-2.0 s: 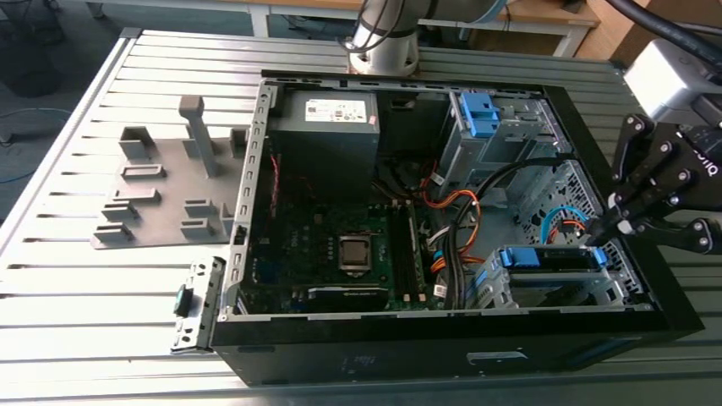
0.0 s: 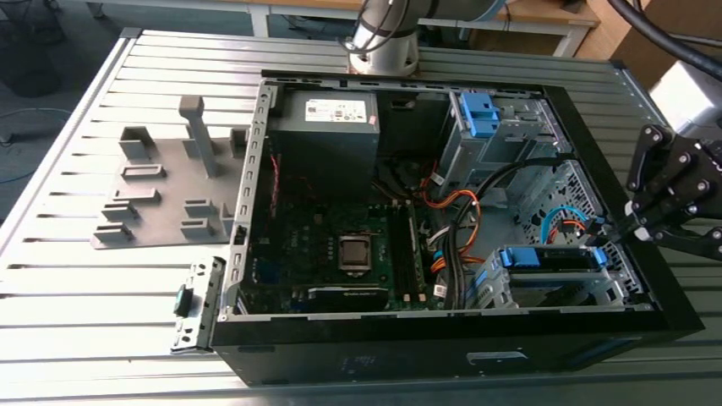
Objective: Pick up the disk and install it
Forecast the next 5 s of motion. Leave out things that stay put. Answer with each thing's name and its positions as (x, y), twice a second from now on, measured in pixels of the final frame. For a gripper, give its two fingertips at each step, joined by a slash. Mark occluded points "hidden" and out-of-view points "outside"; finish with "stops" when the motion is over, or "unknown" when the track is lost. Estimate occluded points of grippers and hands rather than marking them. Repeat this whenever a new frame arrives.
gripper: (620, 236)/(620, 237) (621, 240)/(621, 240) (613, 239)/(614, 240) (609, 233)/(609, 234) (609, 233)/(609, 234) (607, 231)/(610, 237) (605, 225)/(613, 243) (605, 225)/(612, 243) (601, 227)/(608, 245) (597, 230)/(605, 247) (595, 233)/(602, 250)

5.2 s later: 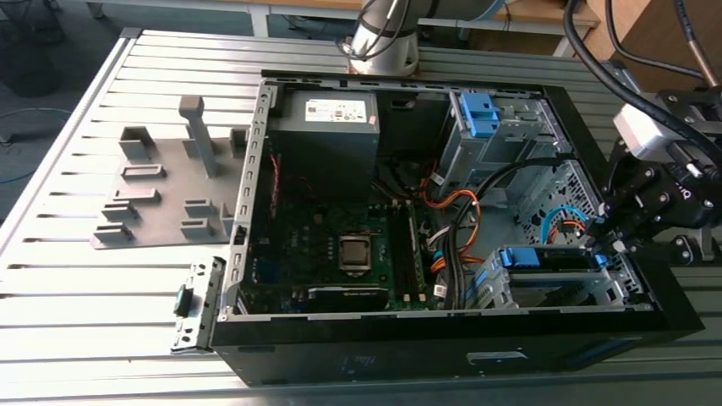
gripper: (595, 233)/(602, 250) (595, 233)/(602, 250) (597, 239)/(600, 245) (597, 239)/(600, 245) (597, 238)/(599, 243) (592, 234)/(594, 240) (587, 231)/(589, 237) (588, 231)/(591, 236) (589, 238)/(592, 244) (584, 240)/(586, 246) (581, 241)/(584, 247)

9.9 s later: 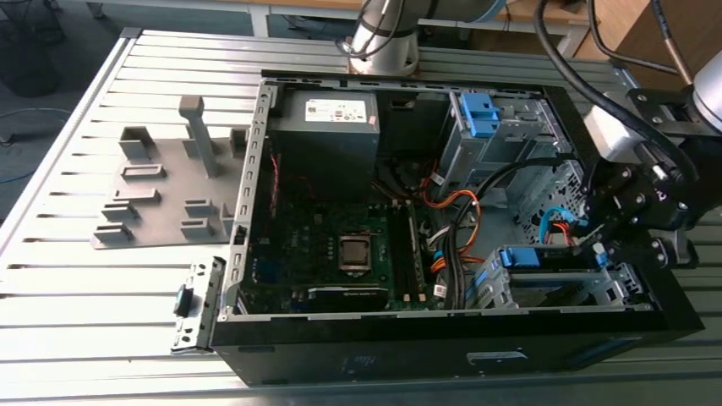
gripper: (576, 234)/(583, 252) (575, 234)/(579, 245) (575, 239)/(575, 240) (577, 241)/(577, 241) (577, 241)/(577, 242) (576, 242)/(576, 242) (575, 242)/(575, 243) (576, 240)/(576, 240) (584, 233)/(584, 233) (591, 232)/(592, 233) (602, 224)/(602, 224)

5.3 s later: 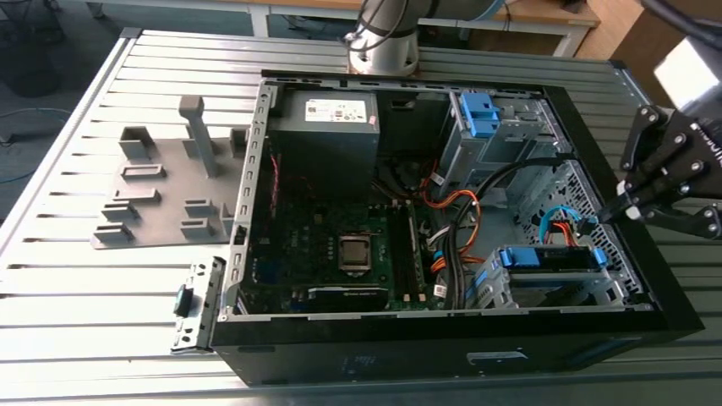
gripper: (611, 216)/(611, 217) (613, 214)/(613, 215) (613, 214)/(613, 214) (613, 214)/(614, 214) (611, 208)/(616, 220) (608, 202)/(619, 225) (599, 203)/(609, 227) (591, 208)/(600, 231) (586, 210)/(595, 234) stops

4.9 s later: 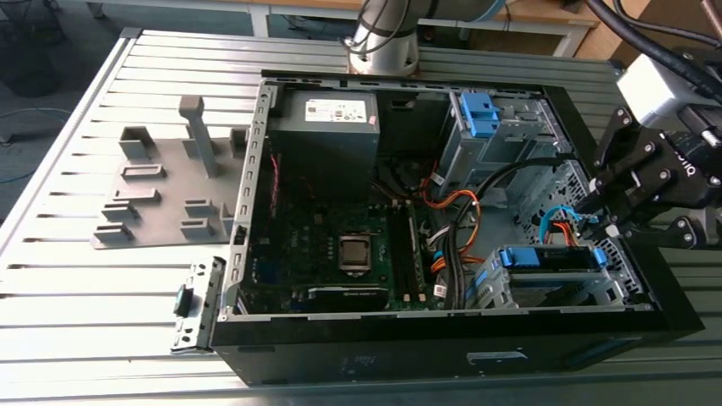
blue and orange SATA cables with black connector: (566, 224) (564, 223) (563, 222) (562, 222) (560, 223) (558, 224) (555, 225) (553, 227) stops
gripper: (584, 211)/(593, 235) (586, 217)/(590, 229) (587, 220)/(589, 226) (586, 221)/(588, 226) (582, 225)/(584, 231) (576, 230)/(578, 236) (571, 234)/(573, 240) (567, 237)/(569, 242) (565, 239)/(567, 244) stops

